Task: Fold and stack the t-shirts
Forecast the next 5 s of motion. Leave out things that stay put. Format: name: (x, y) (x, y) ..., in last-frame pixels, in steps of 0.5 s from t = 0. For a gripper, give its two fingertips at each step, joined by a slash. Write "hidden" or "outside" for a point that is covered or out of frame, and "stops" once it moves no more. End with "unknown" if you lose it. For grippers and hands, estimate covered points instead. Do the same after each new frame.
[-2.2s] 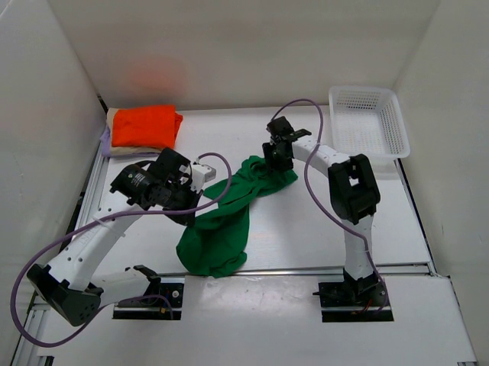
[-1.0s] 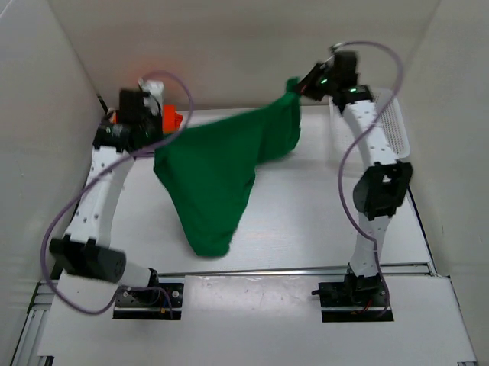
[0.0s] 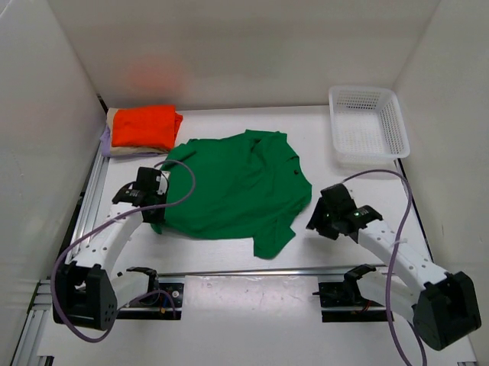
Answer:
green t-shirt: (236, 191) (234, 191) (232, 185) (237, 148) (254, 82) (249, 160) (247, 204) (247, 204) (246, 205) (243, 206) (241, 202)
robot's left gripper: (156, 220)/(158, 220) (155, 218)/(157, 218) (152, 219)/(153, 219) (149, 105)/(150, 105) (146, 67)/(148, 67) (166, 202)/(167, 202) (161, 225)/(162, 226) (161, 227)/(162, 227) (154, 229)/(156, 229) (148, 243)/(149, 243) (157, 215)/(158, 216)
robot's right gripper: (307, 226)/(319, 231) (287, 236)/(303, 236) (282, 231)/(282, 231) (308, 86)/(308, 86) (338, 73)/(338, 73) (307, 243)/(309, 244) (307, 254)/(315, 257) (304, 255)/(315, 258) (316, 250)/(316, 250) (326, 239)/(326, 239) (316, 205)/(316, 205)

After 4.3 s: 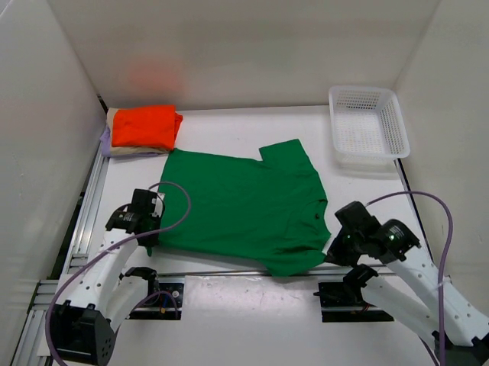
green t-shirt: (243, 207) (242, 203) (240, 199) (240, 197) (243, 196) (246, 194) (245, 194) (242, 196) (238, 217) stops
robot's left gripper: (149, 243)/(150, 243) (154, 222)/(156, 222) (158, 206)/(159, 206) (147, 189)/(152, 190) (130, 189)/(148, 189) (144, 222)/(163, 221) (154, 232)/(161, 231) (144, 230)/(146, 229) (128, 257)/(141, 257) (209, 177)/(223, 187) (283, 228)/(291, 242)
robot's right gripper: (325, 258)/(325, 258) (318, 210)/(318, 210) (312, 200)/(312, 200) (314, 196)/(314, 196) (319, 187)/(319, 187) (315, 186)/(331, 191) (324, 228)/(339, 236) (328, 233)/(328, 233) (329, 251)/(329, 251) (330, 255)/(330, 255) (329, 255)/(329, 255)

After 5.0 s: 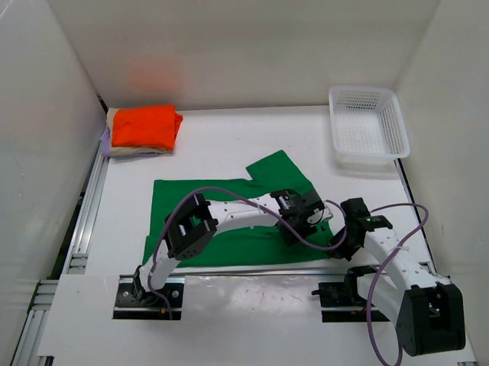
green t-shirt: (241, 217) (241, 217) (241, 217) (243, 218) (246, 218) (247, 218) (247, 218) (247, 219) (247, 221) (247, 225) (246, 230)
robot's left gripper: (283, 228)/(291, 242) (284, 231)/(284, 232) (265, 204)/(268, 207) (252, 192)/(260, 200) (156, 182)/(175, 186) (146, 184)/(165, 184) (149, 183)/(169, 181) (156, 186)/(171, 185) (163, 190)/(165, 190) (154, 199)/(156, 199) (156, 211)/(158, 211)
robot's right gripper: (329, 255)/(329, 255) (330, 255)/(330, 255) (330, 255)/(330, 255) (330, 255)/(330, 255) (336, 248)/(348, 263) (294, 147)/(313, 154) (283, 150)/(298, 154) (287, 155)/(287, 155) (291, 161)/(291, 161) (318, 211)/(318, 211) (324, 221)/(324, 221)

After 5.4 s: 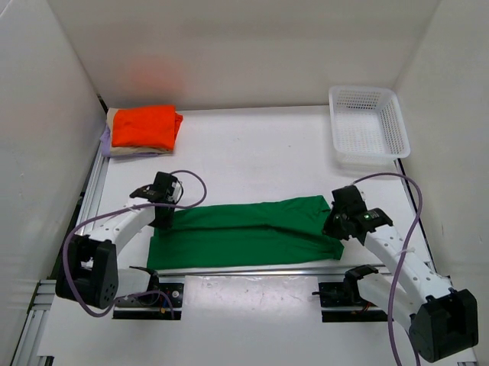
robot's left gripper: (160, 227)/(161, 227) (155, 226)/(160, 227) (155, 212)/(173, 215) (156, 223)/(174, 227) (154, 231)/(167, 234) (156, 227)/(157, 227) (156, 175)/(157, 175) (153, 203)/(154, 204) (152, 220)/(155, 221) (159, 202)/(178, 207) (265, 197)/(276, 206)
robot's right gripper: (325, 231)/(325, 231) (325, 234)/(325, 234) (325, 235)/(325, 235) (324, 235)/(324, 235) (324, 235)/(324, 235) (325, 233)/(325, 233) (321, 166)/(321, 166) (324, 196)/(324, 196) (322, 223)/(322, 223) (321, 225)/(321, 225) (318, 232)/(318, 232)

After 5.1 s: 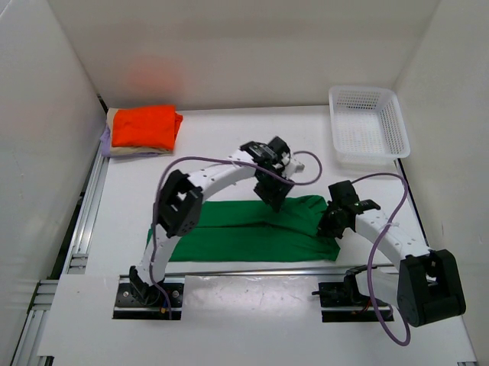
robot's left gripper: (268, 202)/(278, 210) (280, 204)/(287, 210) (278, 204)/(287, 211) (278, 212)/(281, 215) (279, 211)/(280, 212) (277, 210)/(278, 211) (271, 237)/(272, 238) (268, 242)/(274, 248) (264, 248)/(269, 253) (257, 243)/(263, 247) (240, 215)/(247, 217)
robot's right gripper: (318, 233)/(318, 233) (318, 234)/(318, 234) (318, 234)/(318, 234) (318, 234)/(318, 234) (322, 228)/(322, 228) (326, 228)/(326, 228) (323, 243)/(325, 245) (315, 230)/(315, 231) (297, 225)/(297, 225) (288, 233)/(288, 233) (295, 250)/(295, 250)

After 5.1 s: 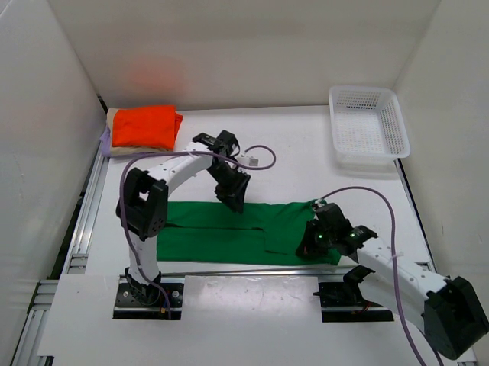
green t-shirt: (244, 233) (244, 233) (244, 233) (244, 233) (244, 231) (245, 230) (241, 225) (234, 216) (223, 201) (222, 192) (222, 191)
robot's left gripper: (235, 211)/(243, 213) (185, 187)/(196, 188) (144, 194)/(160, 193) (154, 198)/(164, 196) (156, 204)/(157, 204) (156, 204)/(157, 204) (155, 187)/(164, 187) (160, 218)/(165, 218) (150, 222)/(162, 221) (164, 214)/(177, 211) (123, 207)/(142, 201)
robot's right gripper: (296, 251)/(296, 251) (309, 217)/(315, 219) (312, 207)/(321, 210) (314, 205)/(316, 206) (325, 202)/(325, 202) (319, 195)/(327, 198) (320, 219)/(321, 219) (316, 243)/(317, 243) (283, 168)/(284, 168) (285, 129)/(288, 130) (237, 192)/(246, 192)

